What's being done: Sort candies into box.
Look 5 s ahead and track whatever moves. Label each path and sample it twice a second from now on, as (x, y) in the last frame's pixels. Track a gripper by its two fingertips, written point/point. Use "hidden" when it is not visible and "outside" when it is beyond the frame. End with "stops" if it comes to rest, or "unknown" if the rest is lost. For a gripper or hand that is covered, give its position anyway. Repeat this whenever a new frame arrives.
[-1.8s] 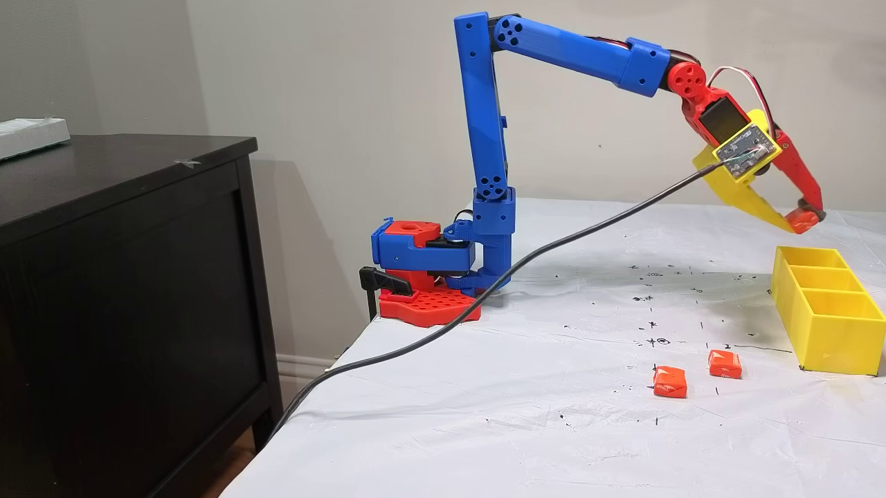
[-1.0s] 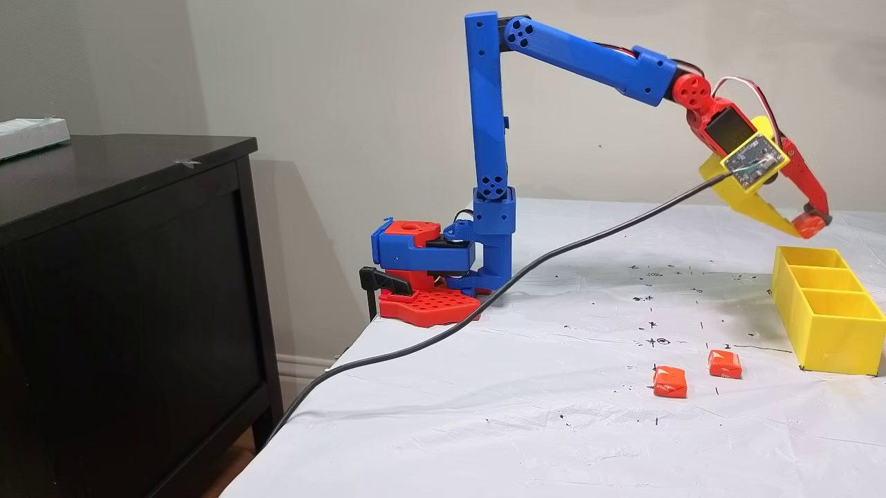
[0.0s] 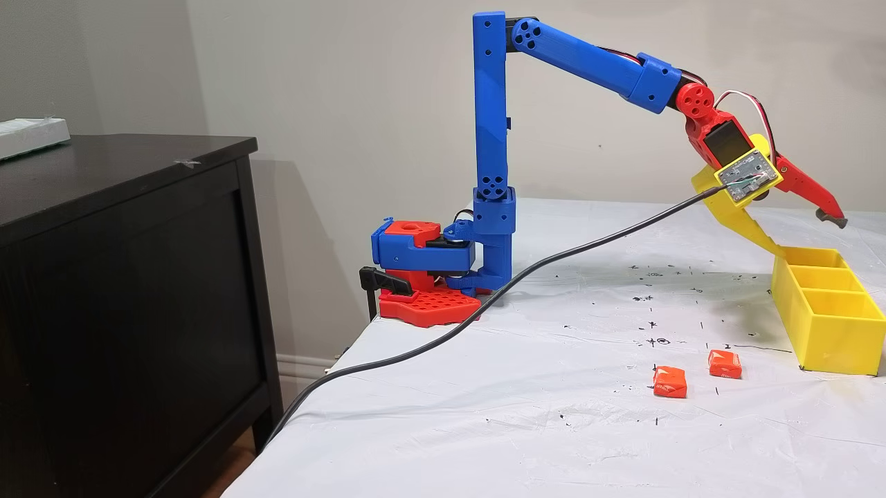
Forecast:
yellow and red gripper: (784, 256)/(843, 224) (756, 252)/(800, 230) (728, 249)/(756, 235) (700, 245)/(713, 241) (700, 315)/(713, 315) (699, 336)/(712, 338) (703, 344)/(751, 344) (704, 351)/(780, 351) (694, 354)/(769, 357) (687, 362)/(756, 367) (697, 366)/(757, 370)

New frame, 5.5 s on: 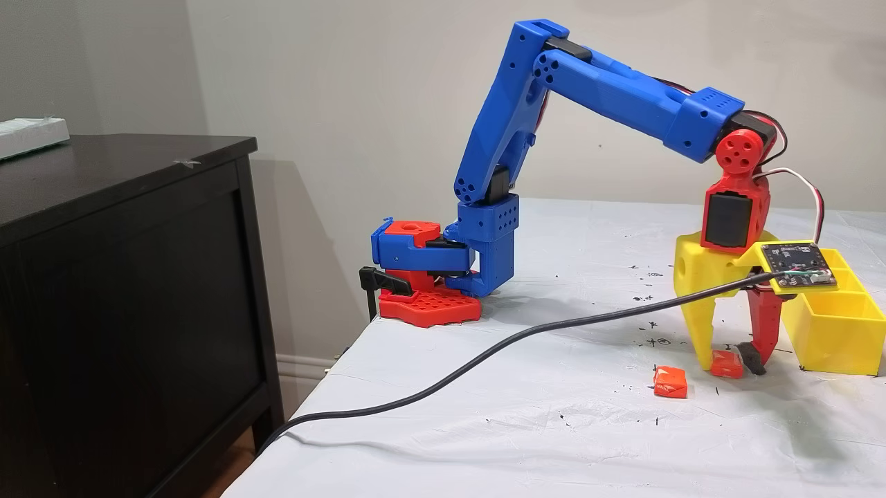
orange wrapped candy: (727, 364) (746, 326) (766, 289) (785, 252) (797, 258) (808, 265) (815, 268) hidden hidden hidden hidden
yellow and red gripper: (707, 369)/(759, 372) (728, 334)/(774, 332) (749, 299)/(789, 292) (770, 264)/(804, 252) (782, 270)/(817, 258) (795, 276)/(829, 263) (805, 278)/(855, 254) (805, 276)/(854, 249) (778, 281)/(790, 277) (726, 291)/(738, 288) (680, 309)/(693, 308)

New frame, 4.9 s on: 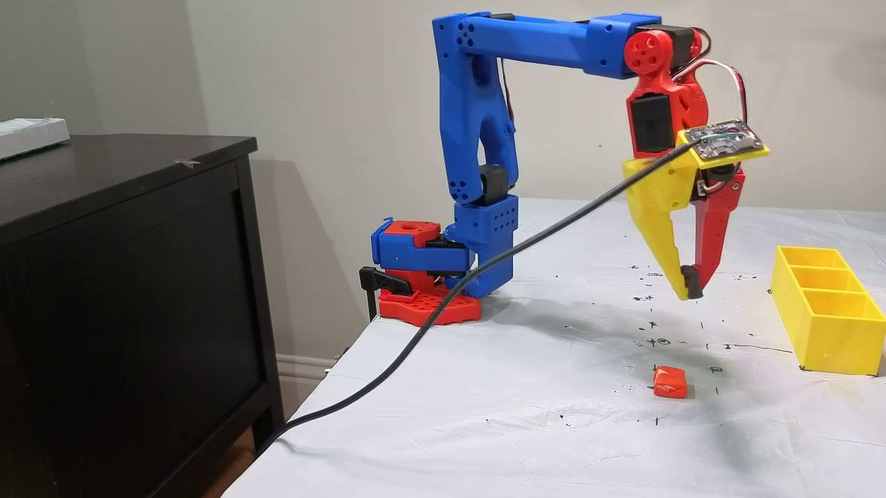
orange wrapped candy: (670, 382) (670, 382) (670, 382) (670, 382) (670, 382) (671, 382) (687, 371) (760, 308) (816, 267) (823, 284) (829, 296)
yellow and red gripper: (684, 299)/(696, 297) (665, 342)/(680, 343) (651, 356)/(686, 358) (643, 365)/(722, 367) (633, 382)/(701, 388) (647, 389)/(706, 394) (670, 380)/(705, 381) (744, 320)/(781, 312) (801, 281)/(838, 268) (808, 296)/(844, 285) (812, 304)/(852, 294)

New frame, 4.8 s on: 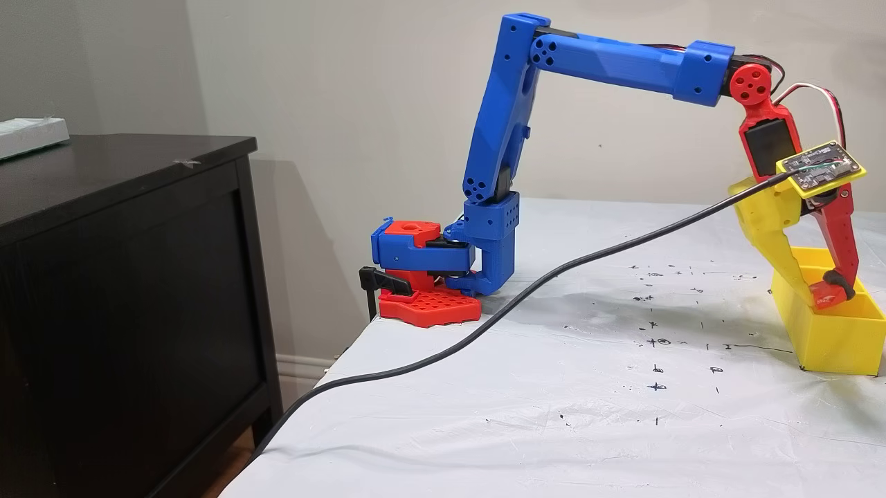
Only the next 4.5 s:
yellow and red gripper: (811, 306)/(849, 295) (814, 302)/(858, 292) (817, 299)/(867, 289) (820, 286)/(853, 278) (823, 272)/(840, 268) (773, 223)/(784, 217) (712, 233)/(721, 228) (664, 257)/(671, 251) (651, 272)/(658, 266) (637, 286)/(644, 282)

